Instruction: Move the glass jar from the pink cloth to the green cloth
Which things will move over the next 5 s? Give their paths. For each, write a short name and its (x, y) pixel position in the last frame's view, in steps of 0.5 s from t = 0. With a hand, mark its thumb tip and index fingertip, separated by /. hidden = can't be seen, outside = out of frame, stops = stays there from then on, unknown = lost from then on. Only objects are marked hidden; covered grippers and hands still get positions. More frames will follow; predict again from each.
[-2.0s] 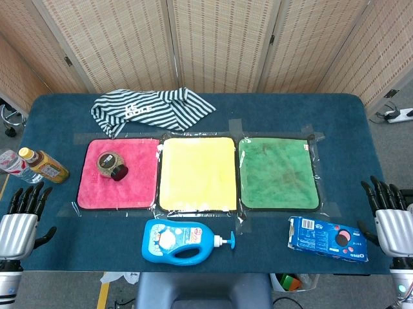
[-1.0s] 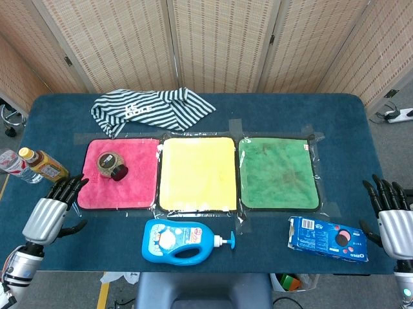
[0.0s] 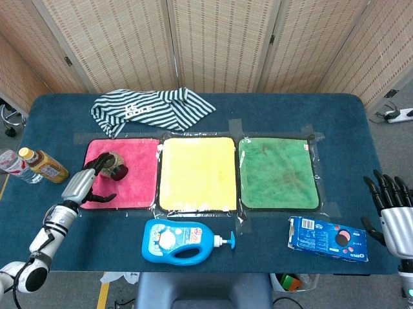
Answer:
glass jar with black lid: (112, 166) (112, 166) (112, 166) (112, 166) (116, 166) (127, 167) (134, 168) (136, 169) (138, 169) (148, 168) (166, 166)
left robot hand: (116, 194)/(113, 156) (107, 187)/(100, 151) (106, 185)/(98, 151) (109, 183)/(100, 150) (115, 182)/(107, 150) (127, 183)/(121, 150) (128, 181)/(126, 146) (110, 174)/(115, 139) (114, 169)/(125, 136) (132, 168)/(144, 136) (151, 166)/(165, 134)
right robot hand: (363, 218)/(365, 178) (361, 218)/(364, 178) (362, 219)/(365, 178) (364, 220)/(367, 179) (366, 221)/(369, 180) (368, 222)/(372, 181) (369, 222)/(374, 181) (370, 223)/(375, 182) (370, 224)/(376, 182) (372, 225)/(379, 183) (376, 226)/(383, 185)

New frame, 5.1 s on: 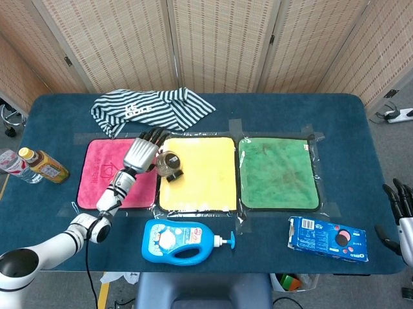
glass jar with black lid: (169, 165) (175, 164) (173, 164) (180, 163) (192, 161) (204, 160) stops
left robot hand: (154, 165)/(169, 133) (170, 168)/(186, 135) (140, 162)/(154, 131) (159, 164)/(173, 133) (186, 167)/(201, 137) (198, 168)/(209, 136) (146, 162)/(152, 125) (108, 172)/(108, 134) (96, 182)/(96, 143) (88, 187)/(85, 148) (83, 190)/(80, 152)
right robot hand: (376, 226)/(384, 185) (378, 227)/(387, 185) (378, 228)/(386, 187) (380, 229)/(389, 188) (383, 230)/(392, 189) (377, 228)/(384, 187) (344, 219)/(336, 181) (286, 202)/(261, 172) (212, 169)/(201, 163) (199, 169)/(190, 159) (194, 172)/(182, 161)

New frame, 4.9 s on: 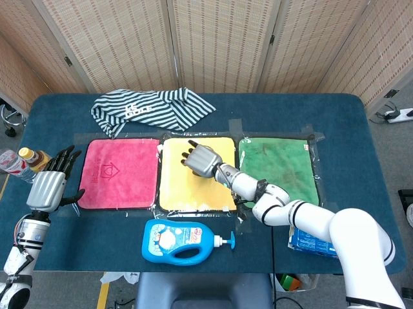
glass jar with black lid: (204, 160) (204, 160) (208, 161) (221, 164) (217, 166) (217, 164) (224, 166) (237, 171) (252, 175) (265, 178) (278, 180)
left robot hand: (84, 190)/(81, 151) (82, 192)/(78, 154) (82, 192)/(78, 154) (85, 191)/(81, 153) (88, 191)/(85, 153) (82, 193)/(77, 155) (82, 193)/(77, 155) (84, 193)/(79, 155) (87, 192)/(83, 154) (91, 192)/(88, 154) (95, 191)/(93, 154)
right robot hand: (194, 173)/(182, 162) (194, 172)/(182, 160) (200, 169)/(191, 157) (216, 171)/(208, 159) (221, 174)/(212, 164) (199, 176)/(185, 165) (212, 175)/(202, 165) (227, 180)/(218, 168) (242, 185)/(234, 173) (254, 187)/(247, 176) (268, 188)/(261, 178)

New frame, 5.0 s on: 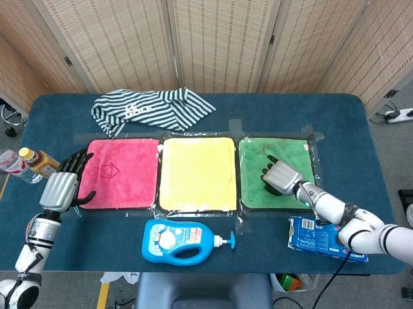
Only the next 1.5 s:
left robot hand: (95, 191)/(93, 154) (94, 188)/(92, 150) (79, 192)/(76, 151) (65, 207)/(57, 168)
right robot hand: (268, 188)/(261, 178) (274, 174)/(259, 159) (327, 183)/(314, 155) (363, 212)/(360, 177)

